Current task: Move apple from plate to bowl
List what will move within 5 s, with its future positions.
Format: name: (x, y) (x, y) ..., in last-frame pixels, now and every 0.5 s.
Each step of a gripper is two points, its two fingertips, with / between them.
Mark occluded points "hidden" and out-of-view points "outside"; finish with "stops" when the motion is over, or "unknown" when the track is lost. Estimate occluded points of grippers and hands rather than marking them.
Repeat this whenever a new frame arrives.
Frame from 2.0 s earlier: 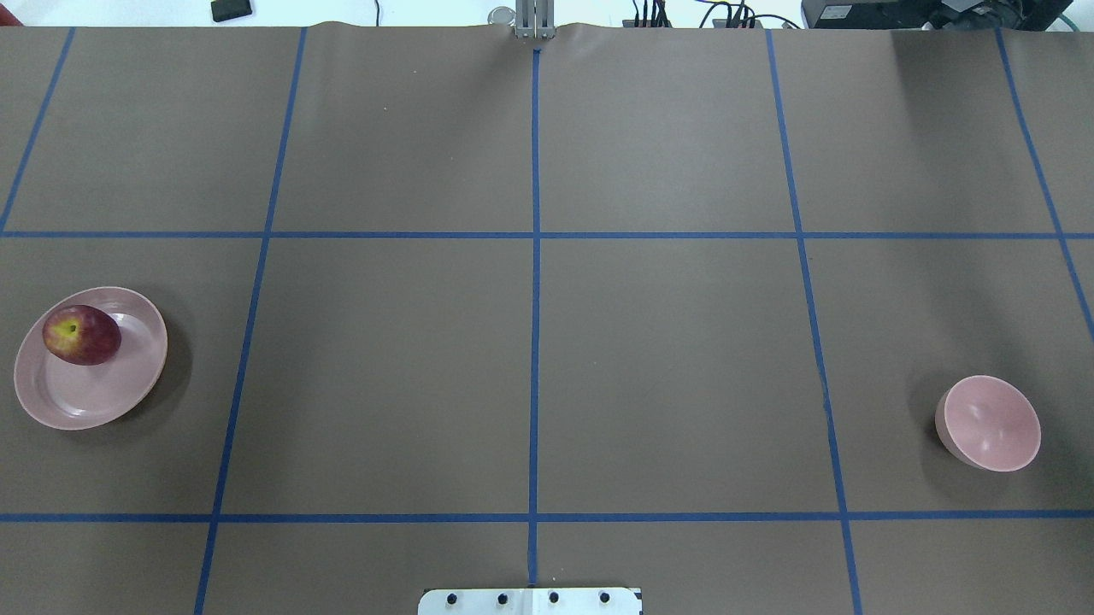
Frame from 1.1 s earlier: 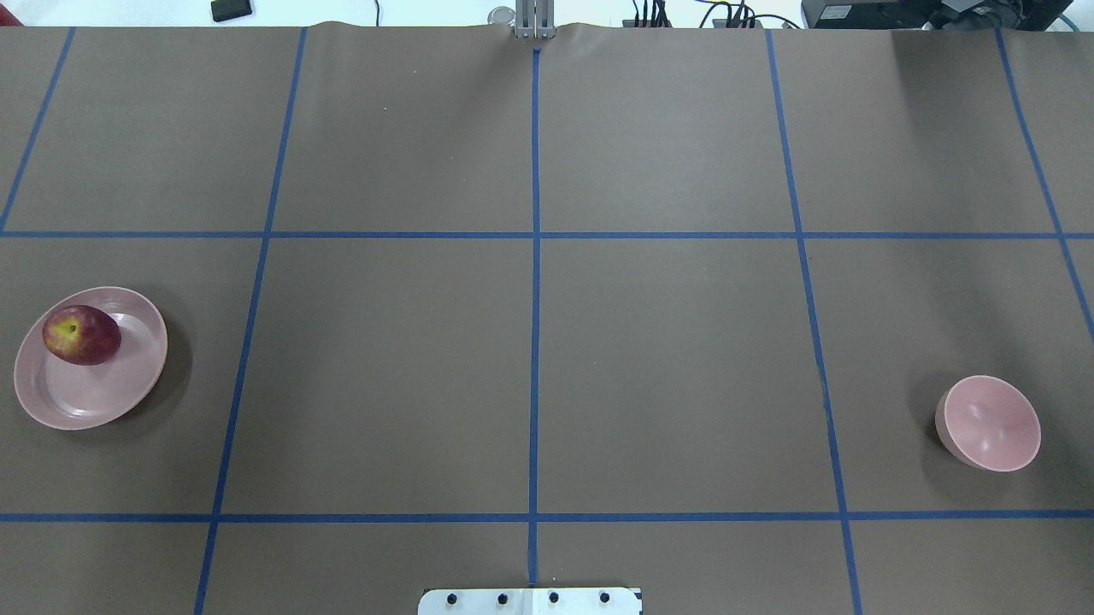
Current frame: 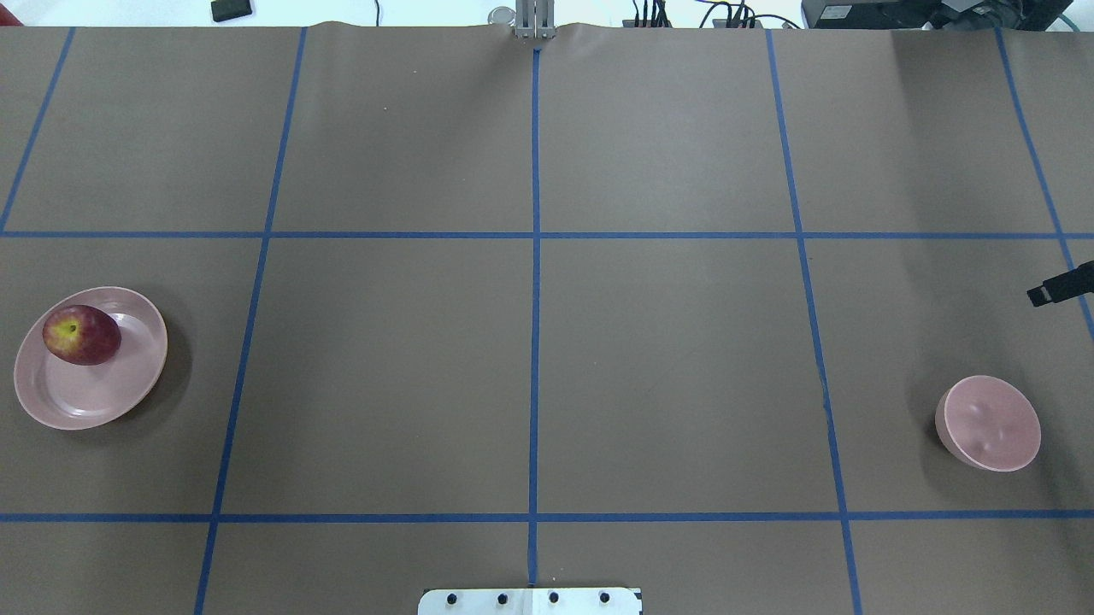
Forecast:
pink bowl: (988, 424) (988, 424) (988, 424) (988, 424) (980, 418) (902, 338) (800, 232) (697, 178) (559, 202) (528, 217) (531, 224)
robot's right gripper: (1018, 322)/(1074, 306) (1003, 378)/(1056, 363) (998, 399)/(1048, 383) (1000, 408)/(1031, 398) (1010, 408)/(1012, 407) (982, 362)/(984, 362) (822, 216)/(825, 217) (639, 174)/(642, 174) (573, 206)/(575, 207) (570, 224)/(573, 224) (559, 205)/(598, 208)

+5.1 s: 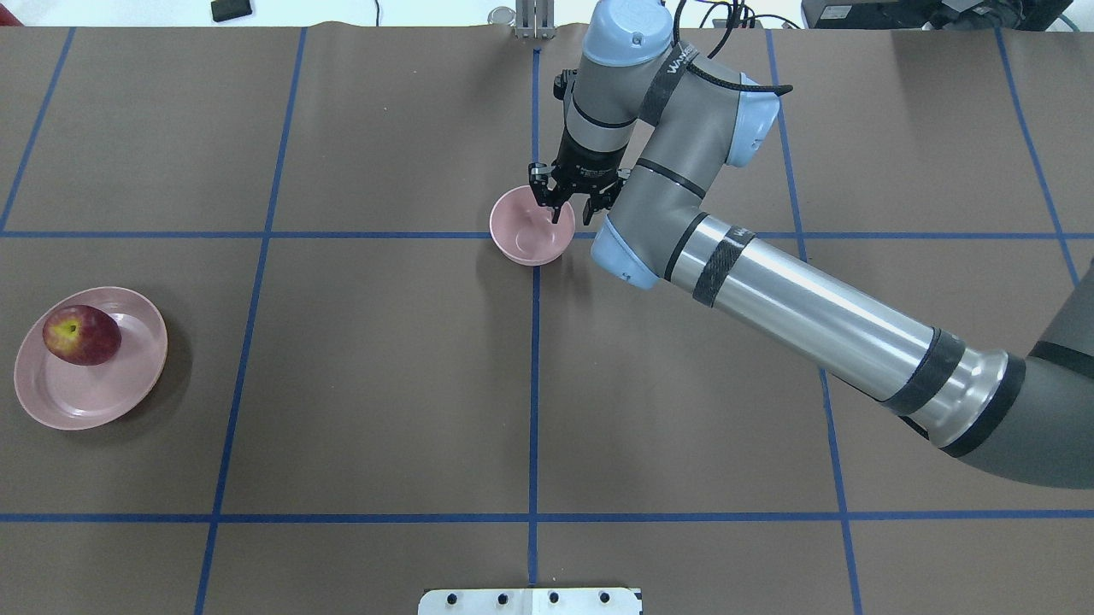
red apple: (82, 335) (82, 335) (82, 335) (82, 335) (82, 335) (83, 336) (118, 318) (229, 258) (402, 218) (497, 209) (521, 214)
robot's left gripper: outside (4, 272)/(71, 281) (39, 301)/(103, 309) (40, 311)/(104, 318) (51, 319)/(114, 327) (54, 327)/(114, 334) (80, 324)/(132, 329) (206, 250)/(263, 243) (376, 221)/(434, 208) (475, 210)/(528, 198) (493, 215)/(545, 203)
robot's right gripper: (566, 196)/(615, 201) (627, 197)/(685, 203) (640, 196)/(698, 203) (643, 197)/(702, 204) (647, 202)/(706, 208) (650, 206)/(709, 211) (673, 196)/(731, 201) (856, 198)/(915, 197) (1023, 255)/(1080, 242) (1045, 268)/outside (1046, 270)/outside

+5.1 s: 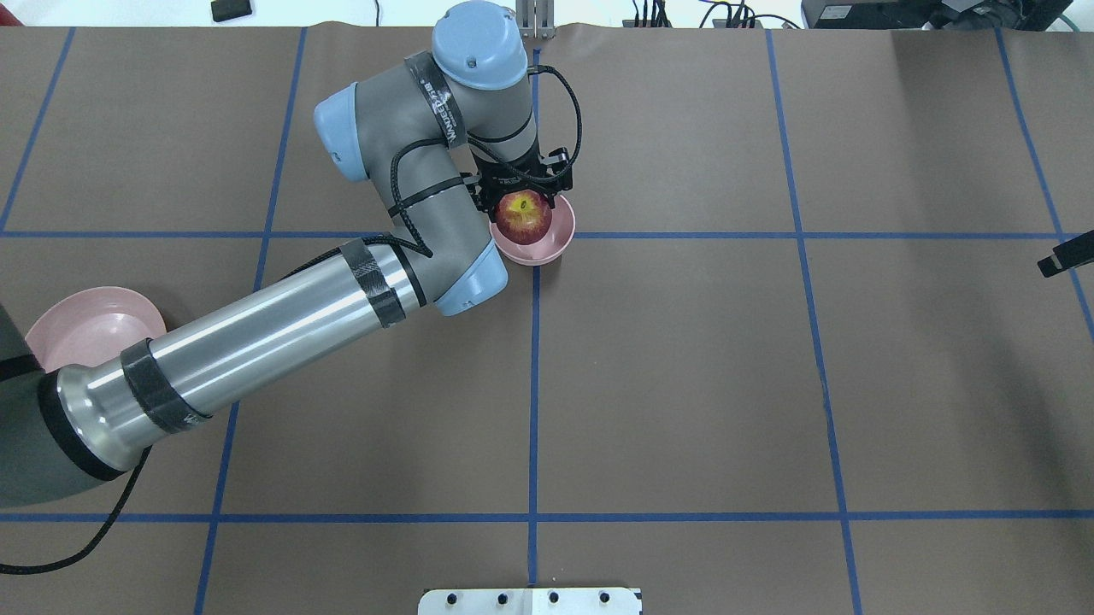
robot's left gripper: (495, 217)/(547, 205) (501, 222)/(552, 211) (502, 218)/(563, 205) (358, 215)/(425, 206) (46, 221)/(120, 239) outside outside outside outside stops
robot's right gripper: (1047, 270)/outside (1047, 272)/outside (1048, 271)/outside (1043, 265)/outside (1044, 249)/outside (1072, 235)/outside outside (1075, 207)/outside (1073, 192)/outside stops

